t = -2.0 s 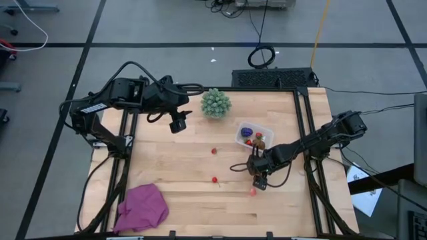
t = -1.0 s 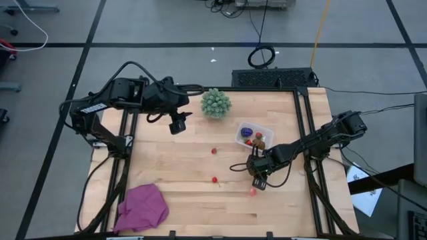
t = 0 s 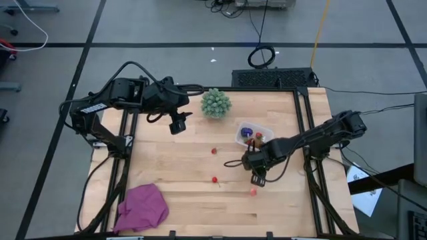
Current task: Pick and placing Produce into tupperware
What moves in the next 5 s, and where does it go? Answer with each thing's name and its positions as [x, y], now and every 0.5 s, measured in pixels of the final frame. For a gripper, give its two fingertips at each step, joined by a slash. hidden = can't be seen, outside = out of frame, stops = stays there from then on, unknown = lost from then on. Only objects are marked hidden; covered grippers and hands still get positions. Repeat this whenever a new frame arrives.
robot's left gripper: [188, 99]/[192, 113] [188, 99]/[192, 113] [189, 99]/[192, 113] [189, 99]/[192, 113] [189, 99]/[192, 113] [187, 114]/[190, 128] [199, 147]/[199, 160] stops
robot's right gripper: [255, 173]/[257, 168] [249, 143]/[249, 138] [255, 133]/[256, 128] [255, 134]/[257, 128] [251, 133]/[253, 125] [233, 147]/[234, 139] [237, 175]/[237, 167] [252, 191]/[253, 181] [255, 196]/[256, 187] stops

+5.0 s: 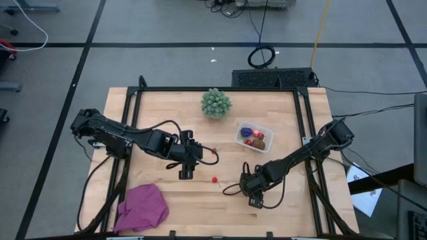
robot's left gripper: [199, 150]/[199, 163] [199, 150]/[199, 163] [199, 150]/[199, 163] [199, 150]/[199, 163] [199, 150]/[199, 163] [199, 150]/[199, 163] [199, 150]/[199, 163] [199, 150]/[199, 163] [200, 151]/[200, 163] [207, 154]/[206, 166] [210, 141]/[212, 152]
robot's right gripper: [252, 196]/[254, 187] [252, 196]/[254, 187] [254, 193]/[254, 189] [252, 191]/[253, 187] [252, 162]/[254, 157] [254, 136]/[256, 132] [253, 135]/[255, 132] [253, 136]/[255, 131] [249, 137]/[251, 130] [246, 146]/[247, 138] [235, 140]/[236, 131]

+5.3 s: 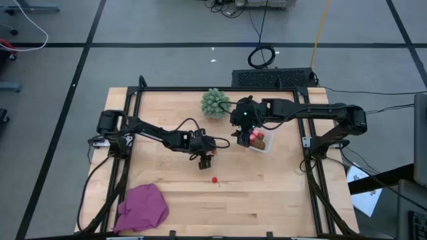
robot's left gripper: [213, 145]/[214, 155] [215, 146]/[217, 156] [212, 146]/[213, 156] [212, 150]/[213, 156] [215, 150]/[216, 155] [227, 138]/[227, 144] [248, 123]/[249, 129] [250, 131]/[251, 137] [247, 136]/[248, 141] stops
robot's right gripper: [231, 135]/[232, 126] [234, 129]/[235, 120] [236, 132]/[236, 122] [236, 133]/[236, 123] [236, 133]/[236, 122] [243, 118]/[244, 106] [256, 110]/[257, 98] [252, 113]/[253, 101] [248, 115]/[249, 103] stops

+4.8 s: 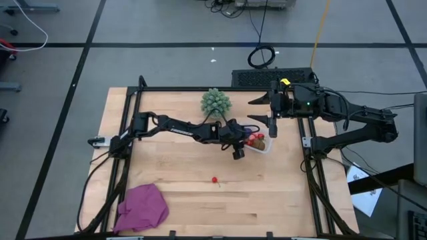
robot's left gripper: [246, 137]/[248, 142] [247, 137]/[248, 142] [248, 138]/[249, 143] [247, 137]/[248, 142] [246, 132]/[249, 142] [250, 128]/[253, 141] [223, 115]/[226, 129] [184, 100]/[190, 114] [158, 99]/[167, 112] stops
robot's right gripper: [248, 115]/[248, 103] [247, 116]/[248, 104] [247, 117]/[247, 106] [246, 117]/[247, 105] [246, 117]/[247, 105] [246, 117]/[247, 105] [248, 116]/[249, 104] [246, 119]/[246, 105] [232, 148]/[230, 137] [219, 169]/[217, 157] [213, 185]/[210, 175]

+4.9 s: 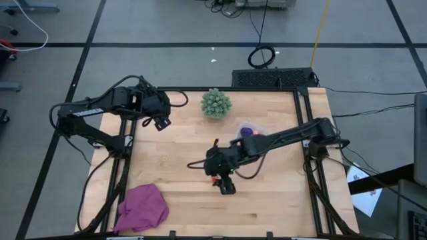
red cherry with stem: [215, 180] [215, 180] [215, 180] [215, 180] [215, 180] [215, 180] hidden [216, 191] hidden hidden hidden
robot's right gripper: [213, 185]/[211, 174] [209, 184]/[207, 174] [213, 178]/[212, 169] [213, 178]/[214, 169] [210, 182]/[211, 173] [212, 187]/[213, 178] [216, 188]/[217, 179] [215, 191]/[216, 183] stops

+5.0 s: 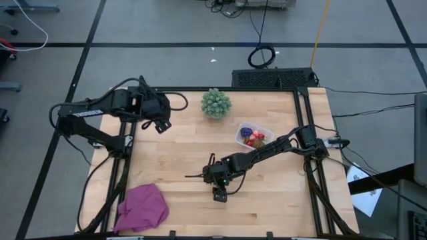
robot's right gripper: [214, 193]/[214, 185] [216, 193]/[216, 185] [216, 193]/[217, 185] [216, 192]/[217, 186] [217, 191]/[217, 186] [216, 190]/[217, 186] [215, 181]/[215, 176] [231, 148]/[232, 143] [254, 132]/[256, 128] [264, 137]/[266, 133] [259, 136]/[261, 132]

